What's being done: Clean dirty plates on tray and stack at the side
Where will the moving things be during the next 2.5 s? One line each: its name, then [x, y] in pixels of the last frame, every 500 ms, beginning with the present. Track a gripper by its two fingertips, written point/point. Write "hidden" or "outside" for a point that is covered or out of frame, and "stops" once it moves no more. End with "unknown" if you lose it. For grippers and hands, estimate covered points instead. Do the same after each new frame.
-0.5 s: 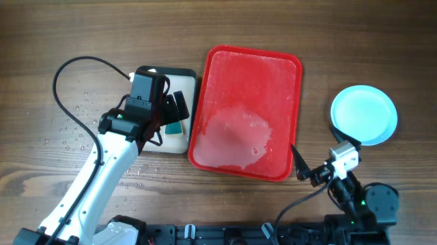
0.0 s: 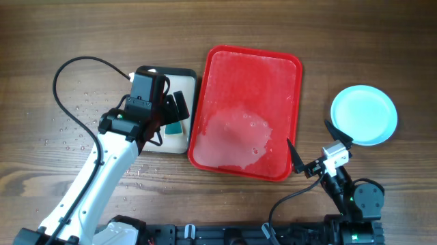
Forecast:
robot's left gripper: [146, 114]/[178, 105] [120, 121]/[152, 110] [114, 137]/[145, 128] stops

